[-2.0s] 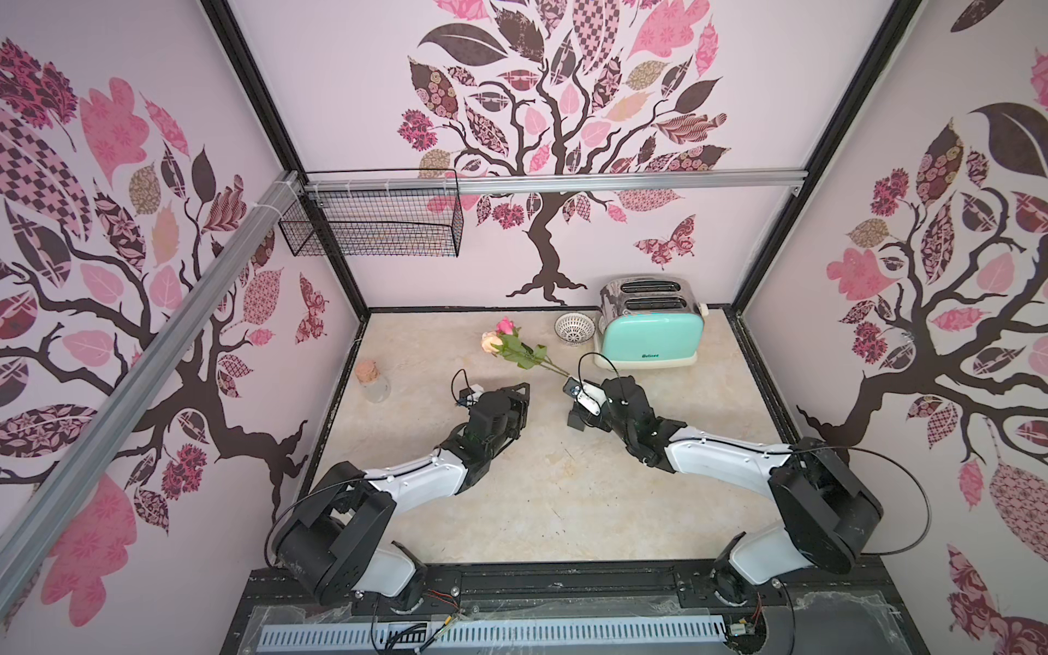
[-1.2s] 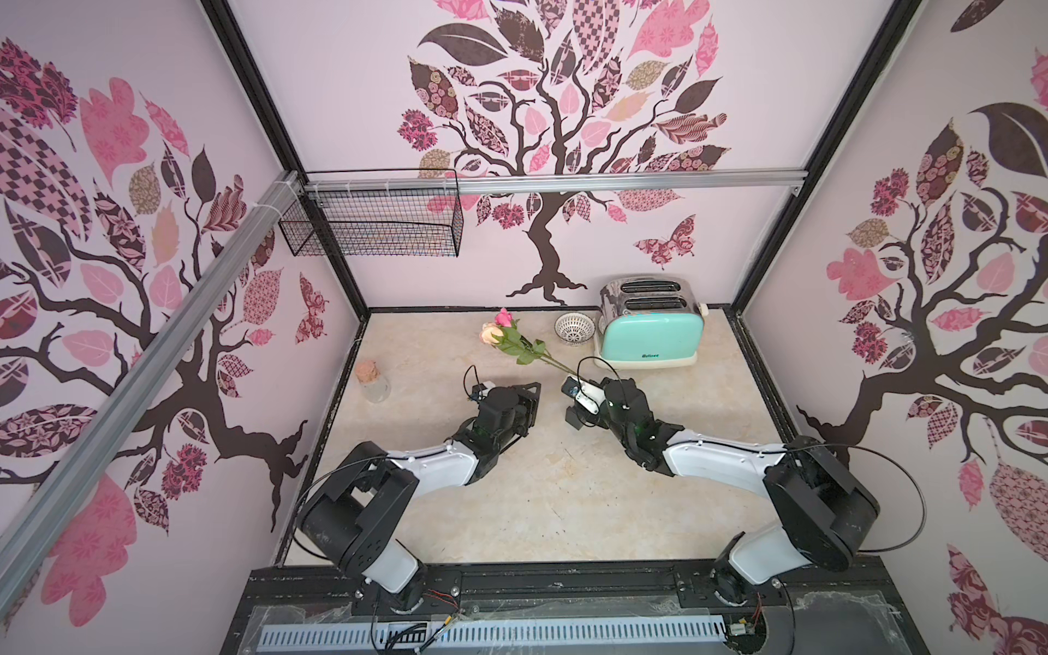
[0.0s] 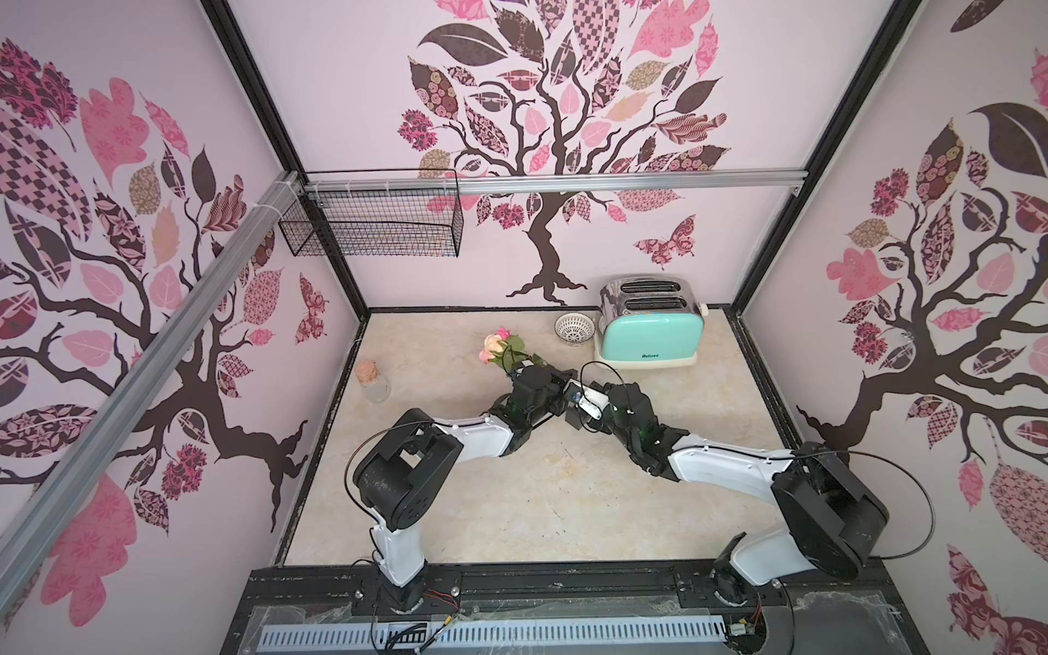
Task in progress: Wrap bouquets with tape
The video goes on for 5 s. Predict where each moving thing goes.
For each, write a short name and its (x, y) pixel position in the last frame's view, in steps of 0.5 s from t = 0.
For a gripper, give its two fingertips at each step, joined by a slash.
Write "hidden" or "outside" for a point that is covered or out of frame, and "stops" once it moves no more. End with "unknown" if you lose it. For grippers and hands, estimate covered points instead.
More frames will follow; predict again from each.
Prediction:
bouquet of roses: (540, 370) (542, 372) (547, 370) (548, 369) (548, 368) (549, 365) (553, 367) (553, 368) (553, 367) (551, 365) (558, 359)
robot's right gripper: (589, 390)/(591, 387) (585, 388)/(606, 371) (595, 383)/(608, 381) (589, 397)/(598, 399) (587, 399)/(592, 402) (588, 400)/(589, 401) (589, 403)/(590, 403) (591, 407)/(593, 406) (591, 405)/(593, 403) (587, 408)/(601, 396) (591, 394)/(604, 391)

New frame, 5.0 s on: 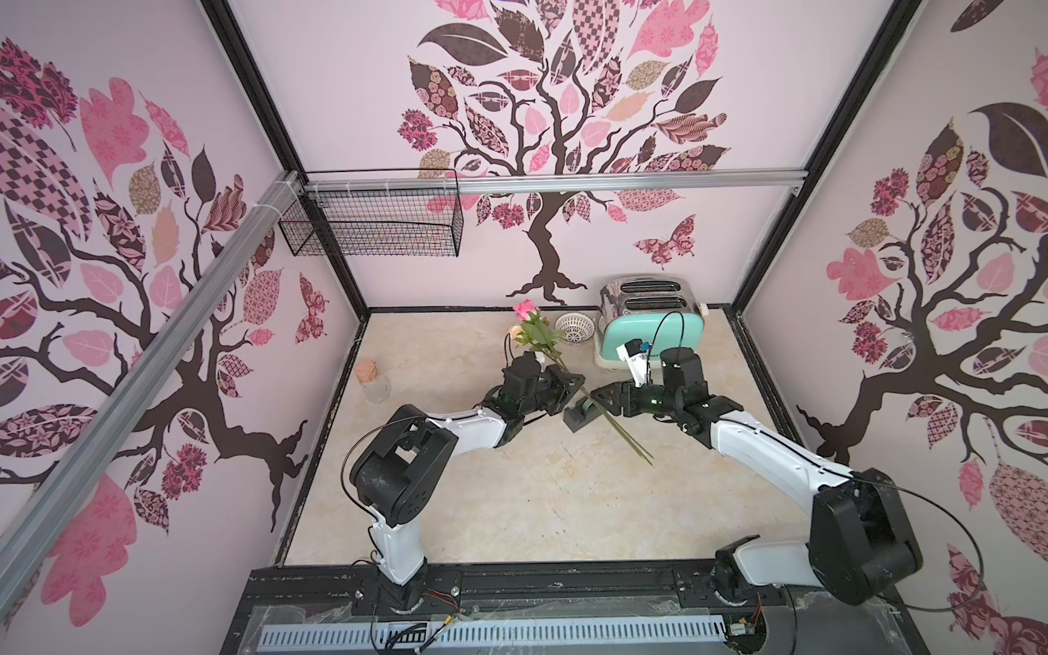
robot's right gripper: (591, 394)/(604, 391) (590, 400)/(593, 402) (589, 406)/(590, 407) (592, 405)/(593, 405) (592, 408)/(593, 407) (592, 409)/(595, 407) (588, 400)/(603, 399) (586, 411)/(589, 416) (589, 411)/(589, 411) (581, 418)/(582, 417) (592, 417)/(594, 416)

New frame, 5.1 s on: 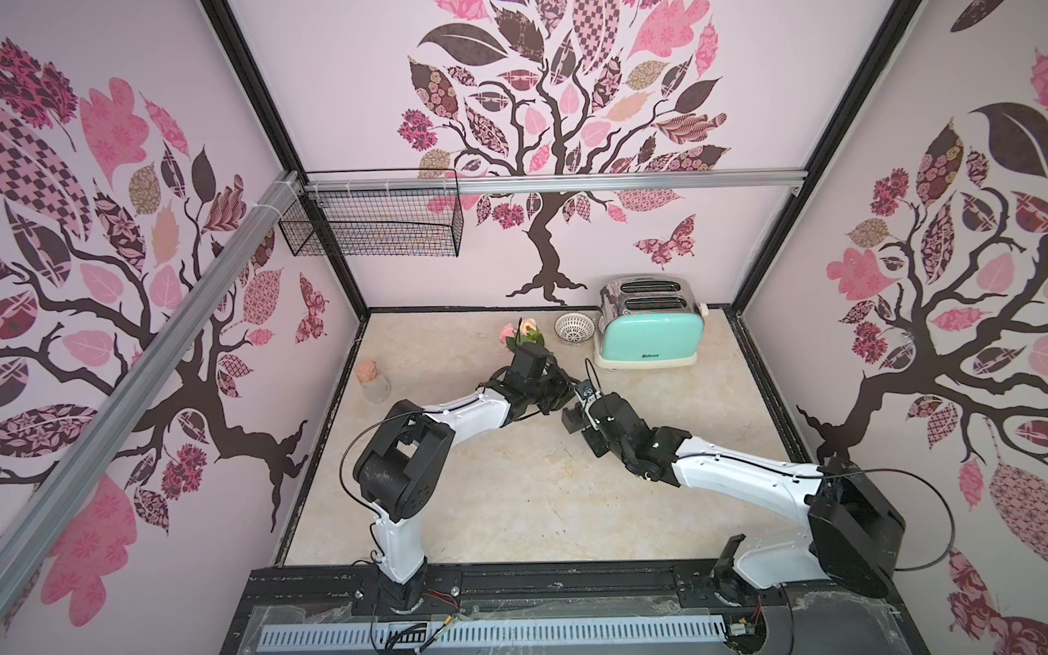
robot's right gripper: (593, 415)/(594, 414) (593, 412)/(595, 411) (588, 399)/(605, 394) (584, 413)/(588, 417) (585, 416)/(585, 416) (587, 419)/(588, 418) (582, 421)/(594, 413) (586, 411)/(595, 413) (580, 421)/(580, 422) (578, 418)/(579, 418) (587, 425)/(588, 424)

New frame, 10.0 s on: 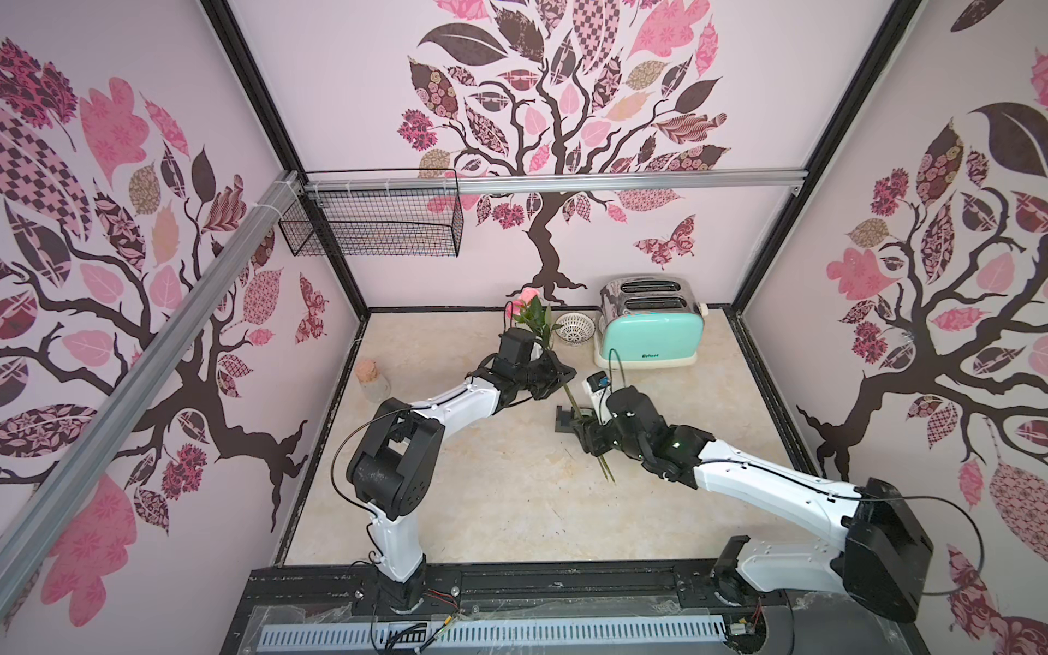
robot's right gripper: (572, 424)/(593, 414) (600, 425)/(603, 426) (594, 431)/(597, 431) (581, 399)/(585, 400) (591, 428)/(597, 429) (581, 410)/(599, 410) (569, 421)/(585, 420) (570, 418)/(579, 418) (576, 423)/(582, 427) (581, 426)/(587, 436) (590, 435)/(596, 441)

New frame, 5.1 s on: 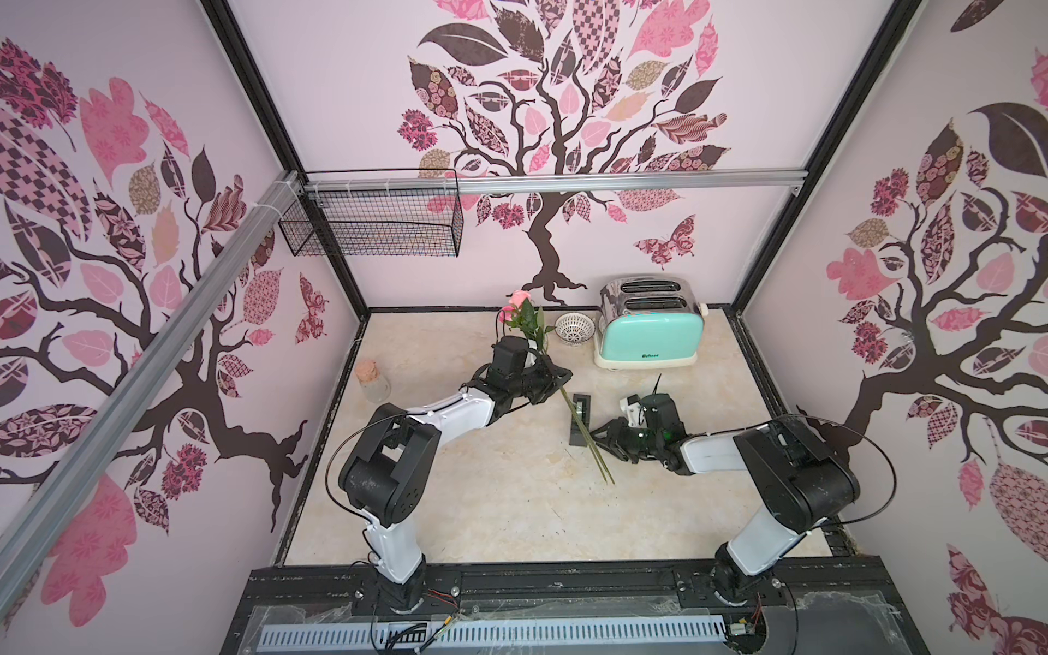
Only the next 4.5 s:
robot's right gripper: (589, 436)/(596, 443) (572, 449)/(580, 455) (595, 414)/(606, 419) (579, 417)/(583, 422) (574, 423)/(574, 423) (580, 433)/(580, 433) (593, 434)/(594, 433) (597, 430)/(598, 429) (601, 419)/(602, 418) (600, 418)/(601, 417)

